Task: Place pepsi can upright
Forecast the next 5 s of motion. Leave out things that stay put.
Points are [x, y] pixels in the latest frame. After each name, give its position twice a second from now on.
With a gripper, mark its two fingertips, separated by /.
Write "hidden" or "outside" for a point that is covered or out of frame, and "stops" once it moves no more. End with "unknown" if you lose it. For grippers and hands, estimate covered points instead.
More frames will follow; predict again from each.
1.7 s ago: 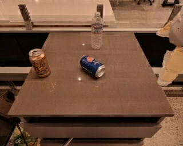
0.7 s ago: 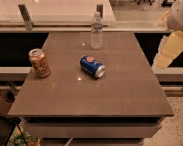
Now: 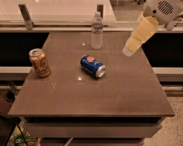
robot gripper with yellow fingers: [127, 54]/[138, 21] [108, 56]/[130, 28] [90, 58]/[122, 36] [82, 62]/[115, 43] [79, 64]/[110, 45] [77, 63]/[108, 44] [76, 64]/[106, 46] [75, 68]/[104, 50] [76, 71]/[103, 55] [79, 72]/[100, 60] [83, 71]/[96, 61]

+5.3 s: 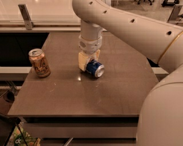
blue pepsi can: [92, 66] [91, 66] [91, 64] [97, 58] [101, 53] [102, 46] [101, 41] [97, 41] [92, 43] [91, 47] [91, 50]
robot gripper with yellow fingers: [83, 70]/[96, 61] [83, 70]/[95, 61] [83, 68]/[95, 59] [87, 62]/[99, 54] [91, 55]/[102, 48] [92, 47]/[103, 41] [91, 42]/[102, 36] [87, 42]/[97, 36] [82, 45]/[91, 38] [82, 48]/[89, 40] [83, 51]/[90, 42]

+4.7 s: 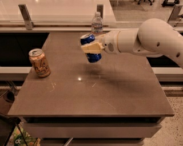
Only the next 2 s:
blue pepsi can: [91, 48] [91, 51] [92, 54] [93, 56] [93, 56]
robot gripper with yellow fingers: [82, 49]/[89, 40] [83, 52]/[90, 43] [85, 55]/[91, 46] [86, 57]/[92, 48] [86, 57]/[92, 48]

